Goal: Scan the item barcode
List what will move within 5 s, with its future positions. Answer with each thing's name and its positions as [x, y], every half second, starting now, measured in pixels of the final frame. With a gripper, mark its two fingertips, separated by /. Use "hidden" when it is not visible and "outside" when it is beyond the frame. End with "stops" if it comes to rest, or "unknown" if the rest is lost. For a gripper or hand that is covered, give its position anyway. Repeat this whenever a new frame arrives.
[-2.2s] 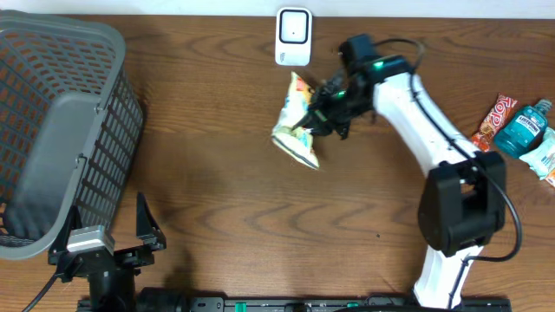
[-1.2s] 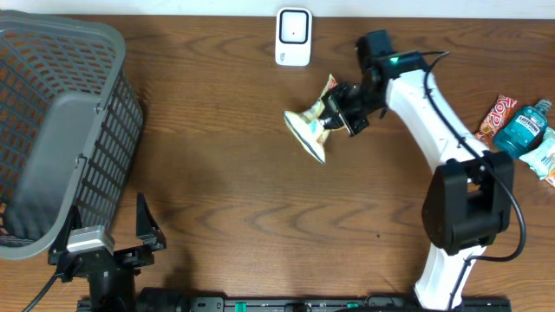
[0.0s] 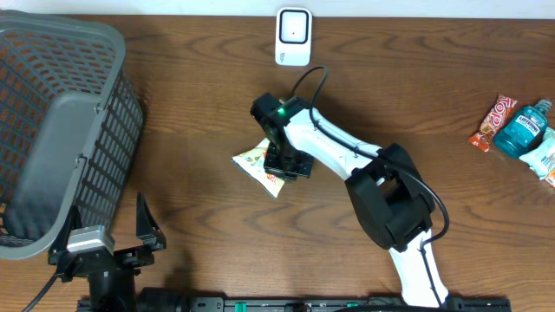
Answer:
yellow and white snack bag: [268, 164] [269, 164] [268, 163] [297, 165] [305, 142] [309, 114] [317, 127] [325, 134] [319, 98] [306, 80] [319, 86]
robot's right gripper: [286, 178]/[286, 178] [266, 135]/[306, 148] [270, 156]/[270, 156] [297, 173]/[297, 173] [282, 141]/[282, 141] [306, 118]/[306, 118] [320, 149]/[320, 149] [317, 135]/[317, 135] [317, 93]/[317, 93] [290, 100]/[290, 100] [285, 105]/[285, 105]

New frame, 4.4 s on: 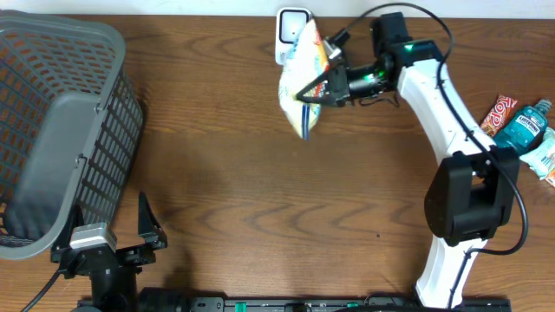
yellow and white snack bag: [303, 78] [315, 84] [326, 89] [310, 80] [292, 43] [278, 14] [279, 17] [322, 43] [456, 61] [520, 106] [510, 116]
robot's right gripper: [297, 98]/[297, 98] [285, 102]/[285, 102] [320, 112]/[320, 112] [308, 95]/[308, 95] [285, 40]/[285, 40] [281, 9]/[281, 9] [284, 15]/[284, 15] [329, 54]/[329, 54] [465, 76]/[465, 76] [526, 114]/[526, 114] [509, 118]/[549, 141]

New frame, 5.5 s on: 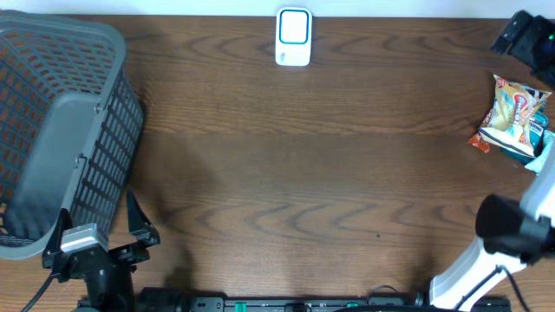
robot's left gripper: [67, 208]/[128, 191] [54, 214]/[115, 191] [69, 224]/[127, 204] [87, 253]/[141, 238] [87, 253]/[141, 238] [86, 253]/[141, 238] [86, 253]/[141, 238] [86, 253]/[141, 238] [86, 253]/[141, 238] [86, 253]/[141, 238] [91, 241]/[144, 227]
robot's right gripper: [500, 42]/[547, 73] [482, 57]/[540, 83] [508, 125]/outside [529, 177]/outside [517, 165]/outside [461, 158]/[518, 160] [428, 165]/[475, 166] [410, 173]/[452, 178] stops

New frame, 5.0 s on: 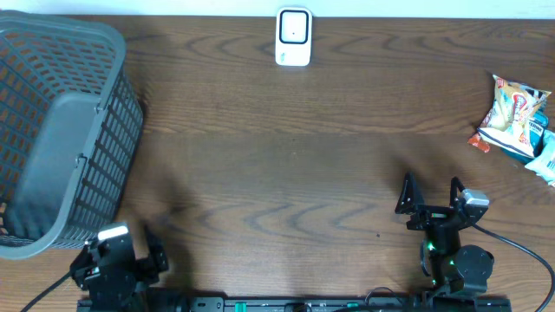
robot's left gripper: [91, 241]/[144, 227] [125, 184]/[176, 180] [146, 177]/[193, 178] [144, 176]/[192, 178] [139, 177]/[187, 177] [138, 178]/[186, 177] [132, 179]/[180, 176] stops
robot's right gripper: [410, 174]/[451, 178] [410, 174]/[451, 178] [410, 174]/[451, 178] [410, 174]/[451, 178] [410, 174]/[451, 178] [410, 174]/[451, 178] [410, 174]/[451, 178] [409, 174]/[453, 178] [407, 176]/[455, 176] [403, 177]/[451, 175] [399, 178]/[446, 175]

